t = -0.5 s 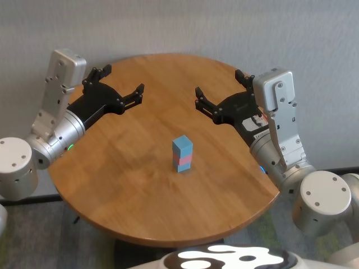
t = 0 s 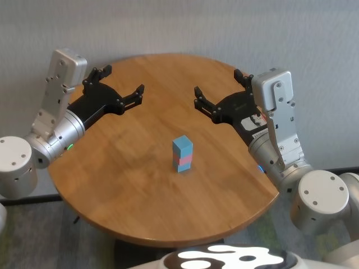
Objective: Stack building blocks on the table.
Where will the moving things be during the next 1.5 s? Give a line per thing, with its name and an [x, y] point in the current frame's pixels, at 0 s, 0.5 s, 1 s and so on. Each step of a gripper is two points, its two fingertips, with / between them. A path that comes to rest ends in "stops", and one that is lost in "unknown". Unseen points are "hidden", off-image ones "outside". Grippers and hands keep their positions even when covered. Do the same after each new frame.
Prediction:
left gripper: [110, 67]/[142, 86] [110, 68]/[142, 87] [112, 71]/[145, 90] [114, 73]/[146, 92]

